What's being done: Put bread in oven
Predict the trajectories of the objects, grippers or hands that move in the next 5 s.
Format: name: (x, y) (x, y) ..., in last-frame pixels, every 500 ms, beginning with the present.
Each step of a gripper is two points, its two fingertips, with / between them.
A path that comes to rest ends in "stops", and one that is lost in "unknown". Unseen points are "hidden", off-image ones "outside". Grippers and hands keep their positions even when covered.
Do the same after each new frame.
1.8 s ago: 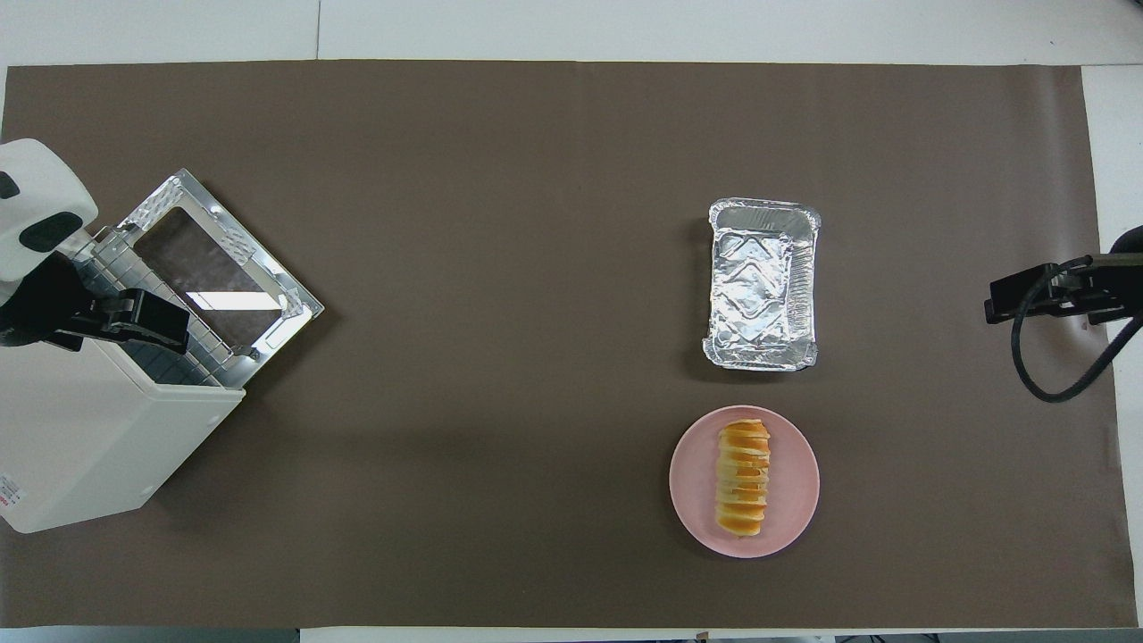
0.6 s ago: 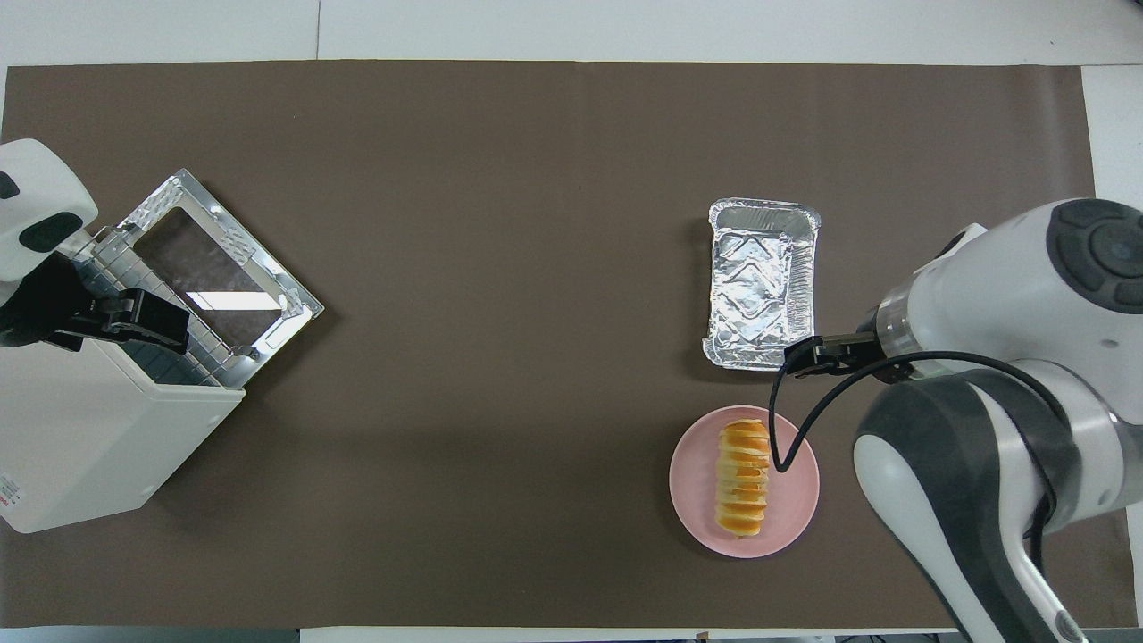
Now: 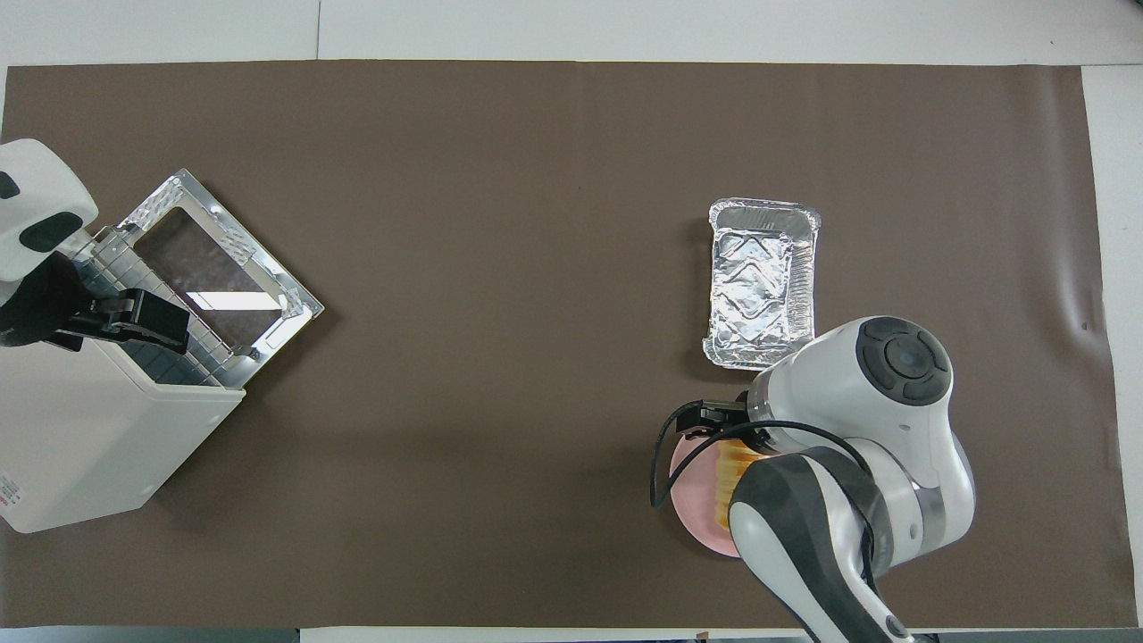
golden ridged bread loaf: (743, 477) (743, 477) (743, 477) (748, 478) (753, 459) (755, 381) (758, 303) (748, 287) (734, 295) stops
robot's right gripper: (758, 440)/(691, 430) (762, 462)/(698, 451) (767, 480)/(706, 469) (748, 480)/(727, 476) (775, 463)/(768, 462) (805, 327)/(797, 326) (770, 282)/(763, 283) (748, 292)/(737, 294) (862, 269)/(802, 278) (857, 304)/(796, 309) (847, 312)/(790, 309)

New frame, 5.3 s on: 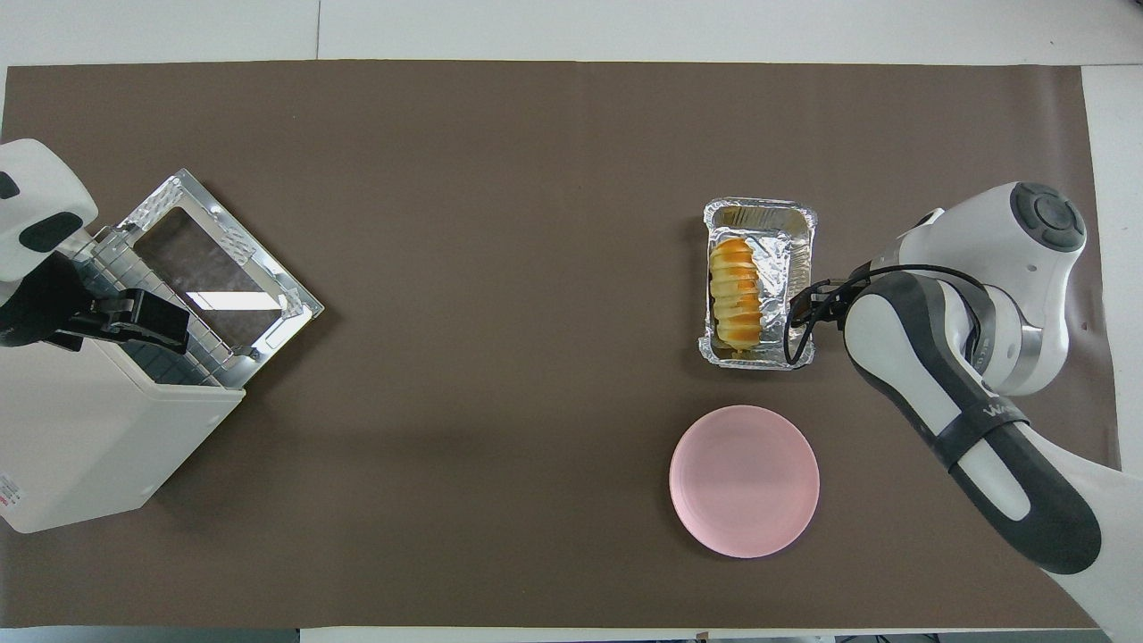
golden ridged bread loaf: (734, 295) (749, 266) (619, 275) (540, 294) (522, 306) stops
aluminium foil tray: (757, 284) (772, 256) (641, 264) (555, 285) (538, 300) (538, 302) stops
robot's left gripper: (175, 340)/(75, 339) (175, 340)/(75, 339) (174, 340)/(74, 339) (174, 340)/(74, 339) (176, 333)/(77, 332) (264, 281)/(169, 276) (538, 273)/(460, 273) (594, 296)/(526, 294) (612, 315)/(548, 315) (602, 313)/(557, 316) (566, 311)/(565, 311)
robot's right gripper: (837, 323)/(793, 320) (815, 314)/(813, 314) (690, 317)/(689, 317) (595, 334)/(594, 334) (596, 338)/(565, 341) (749, 282)/(680, 288) (986, 299)/(906, 301) (1005, 315)/(920, 320) (1030, 317)/(941, 323) (1058, 303)/(965, 309) (1062, 303)/(970, 306)

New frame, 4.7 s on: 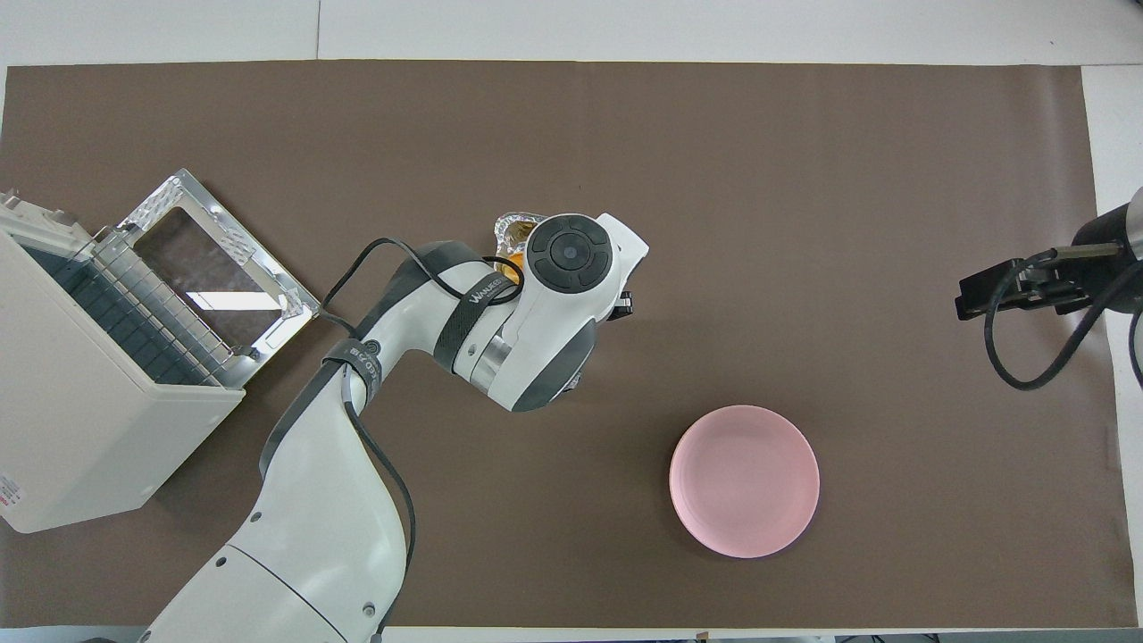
golden ridged bread loaf: (521, 307) (518, 314) (327, 267) (256, 287) (186, 308) (127, 326) stops
aluminium foil tray: (538, 302) (524, 307) (330, 261) (260, 276) (191, 291) (132, 305) (127, 307) (126, 305) (123, 302) stops
robot's left gripper: (587, 312)/(566, 314) (549, 295)/(548, 296) (380, 216)/(379, 216) (237, 215)/(236, 216) (168, 251)/(167, 252) (173, 284)/(171, 285) (166, 296)/(164, 297) (165, 282)/(164, 283) (158, 286)/(157, 287) (161, 276)/(140, 289) (161, 227)/(92, 269)
robot's right gripper: (1056, 303)/(964, 308) (1071, 301)/(977, 304) stops

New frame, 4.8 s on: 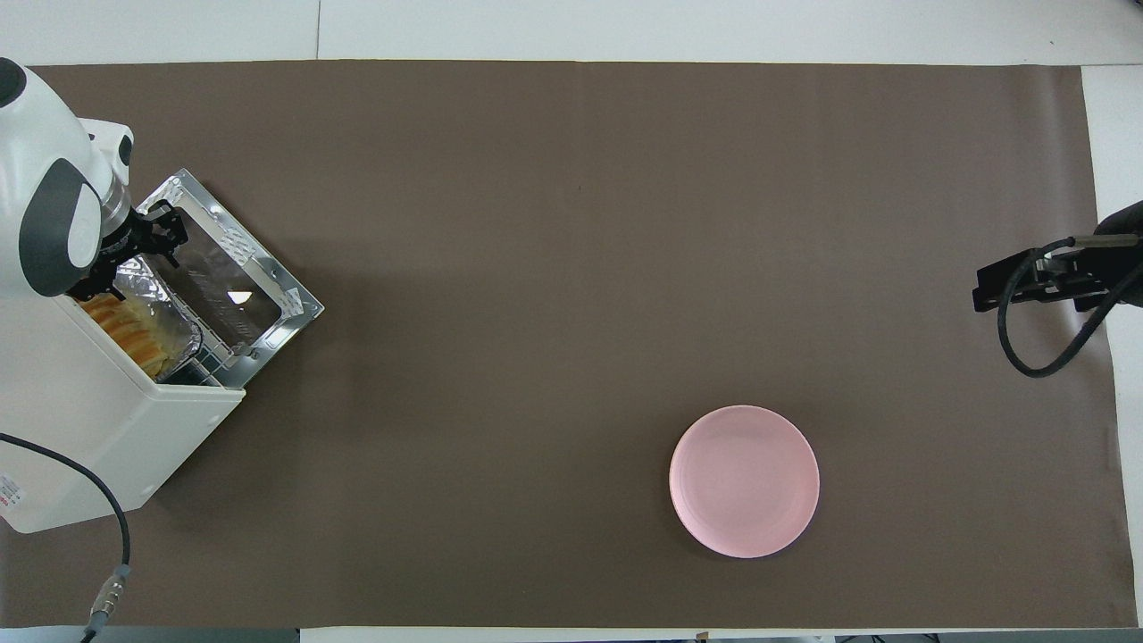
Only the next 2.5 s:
robot's left gripper: (164, 260)/(116, 290) (159, 223)/(86, 268) (93, 277)/outside (102, 332)/outside (125, 321)/(26, 325) (129, 317)/(31, 317)

